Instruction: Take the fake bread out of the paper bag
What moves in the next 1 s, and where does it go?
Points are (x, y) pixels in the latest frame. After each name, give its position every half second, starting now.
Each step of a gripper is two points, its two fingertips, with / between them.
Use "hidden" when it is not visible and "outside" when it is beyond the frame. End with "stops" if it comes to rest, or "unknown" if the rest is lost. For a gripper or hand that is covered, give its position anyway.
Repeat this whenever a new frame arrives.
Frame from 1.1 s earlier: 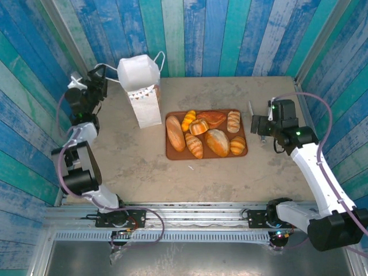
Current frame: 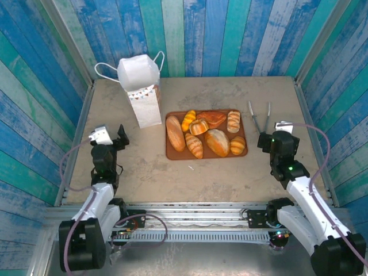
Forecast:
left gripper: (95, 129)/(121, 124) (108, 131)/(134, 128) (112, 120)/(138, 120)

